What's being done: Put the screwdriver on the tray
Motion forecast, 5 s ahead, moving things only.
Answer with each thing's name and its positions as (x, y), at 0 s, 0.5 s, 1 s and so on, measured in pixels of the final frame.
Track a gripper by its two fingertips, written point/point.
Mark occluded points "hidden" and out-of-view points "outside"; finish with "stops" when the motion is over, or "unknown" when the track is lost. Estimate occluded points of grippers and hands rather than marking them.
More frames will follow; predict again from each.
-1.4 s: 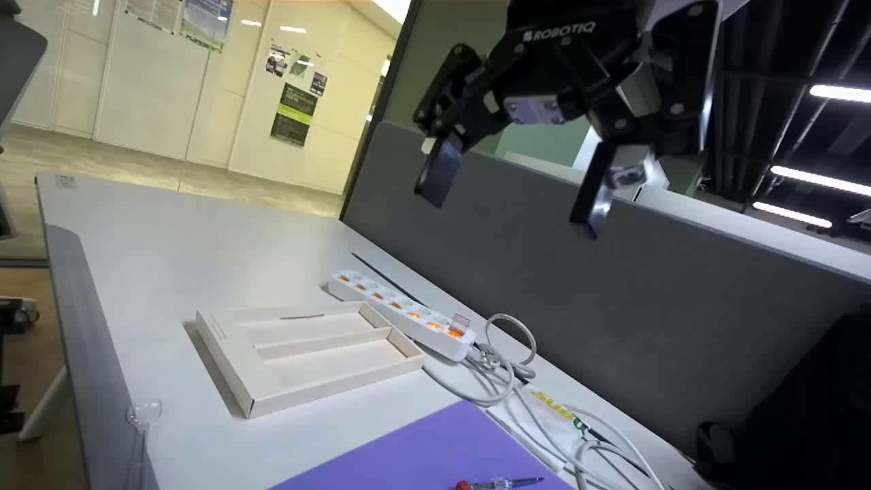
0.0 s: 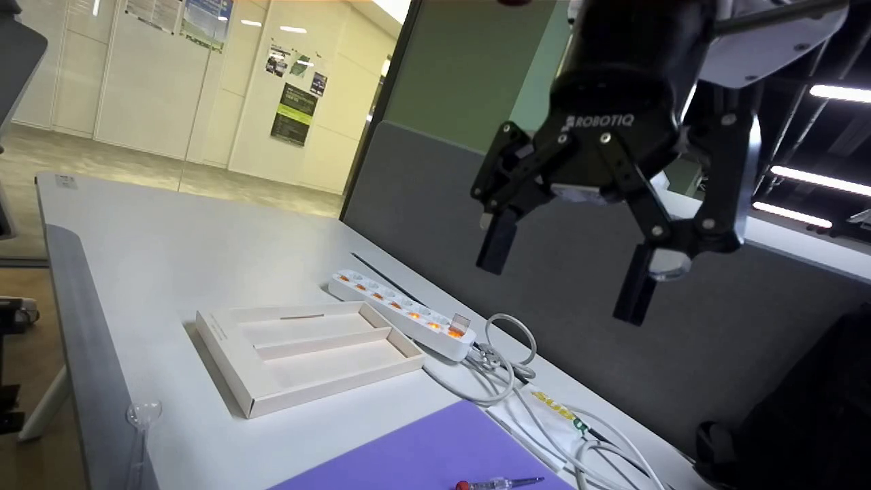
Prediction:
clear screwdriver with red cap: (498, 485) (498, 485) (498, 485) (498, 485) (498, 485) (498, 485) (498, 485) (498, 485) (495, 481) (479, 451) (450, 393)
gripper: (623, 316)/(494, 271) (572, 375)/(492, 317) (542, 398)/(477, 338) (537, 412)/(474, 348) (543, 467)/(483, 397) outside/(485, 423) outside/(473, 438) outside/(473, 462) outside/(481, 477) (484, 458)/(476, 448) (455, 382)/(447, 375)

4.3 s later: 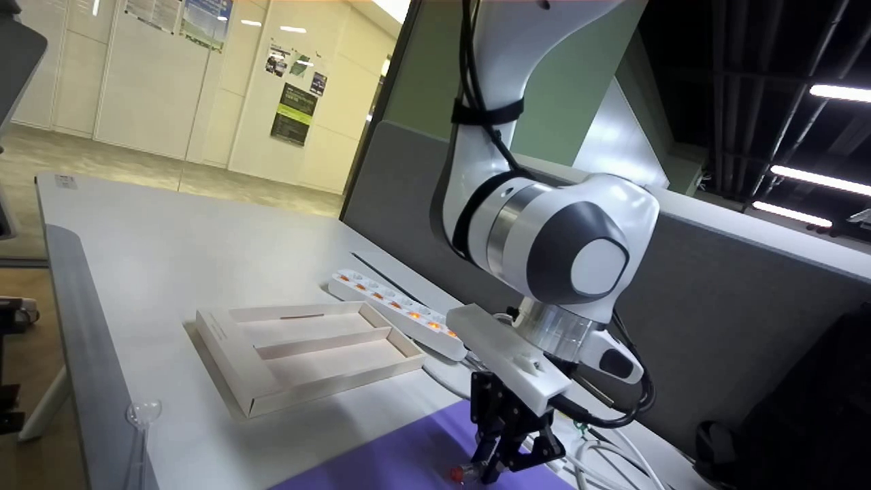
clear screwdriver with red cap: (489, 471) (459, 413) (430, 360) (410, 352) (408, 354) (396, 348) (393, 327) (382, 323) (384, 339) (386, 355) (388, 365)
gripper: (487, 480)/(479, 468) (469, 401)/(460, 393) (431, 368)/(422, 361) (408, 355)/(399, 348) (411, 360)/(402, 353) (397, 354)/(391, 347) (402, 331)/(395, 324) (380, 330)/(375, 322) (380, 351)/(374, 343) (389, 365)/(373, 347) (412, 377)/(380, 341)

